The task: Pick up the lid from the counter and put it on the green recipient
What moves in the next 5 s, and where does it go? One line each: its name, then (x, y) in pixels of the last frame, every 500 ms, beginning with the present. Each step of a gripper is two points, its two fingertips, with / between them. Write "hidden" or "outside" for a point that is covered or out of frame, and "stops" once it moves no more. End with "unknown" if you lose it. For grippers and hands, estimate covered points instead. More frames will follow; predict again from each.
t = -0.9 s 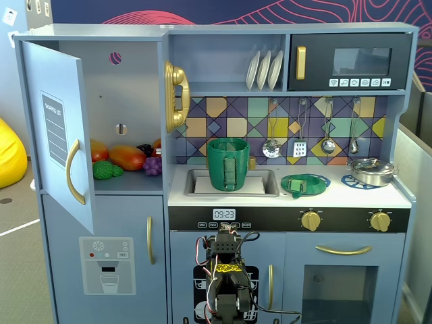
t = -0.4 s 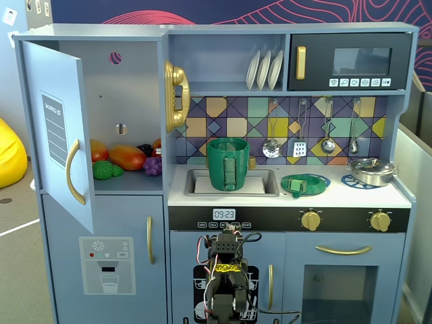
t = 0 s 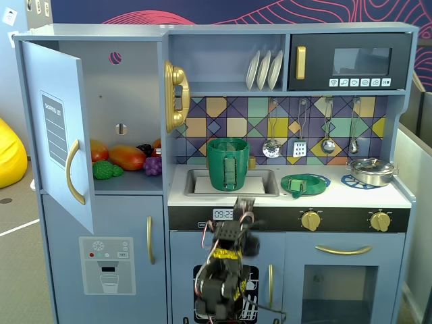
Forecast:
green lid: (303, 185) (303, 185) (303, 185) (304, 182) (305, 179) (299, 170) (269, 138) (245, 127) (232, 132) (228, 139) (227, 143)
black robot gripper: (240, 221)/(246, 222) (266, 192)/(283, 196) (284, 186)/(304, 188) (288, 182)/(305, 184) (292, 178)/(305, 179) (289, 169)/(300, 170) (262, 139)/(274, 139) (239, 128)/(252, 128) (229, 131)/(241, 131) (226, 138)/(239, 138) (224, 142)/(239, 142)

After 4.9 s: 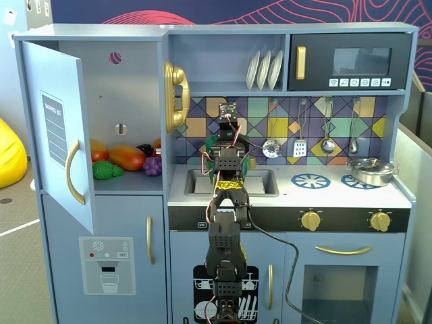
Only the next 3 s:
black robot gripper: (225, 142)/(238, 142) (223, 142)/(241, 142) (227, 142)/(249, 142) (224, 159)/(239, 160) (226, 217)/(235, 217) (226, 239)/(232, 239) (225, 238)/(231, 238)

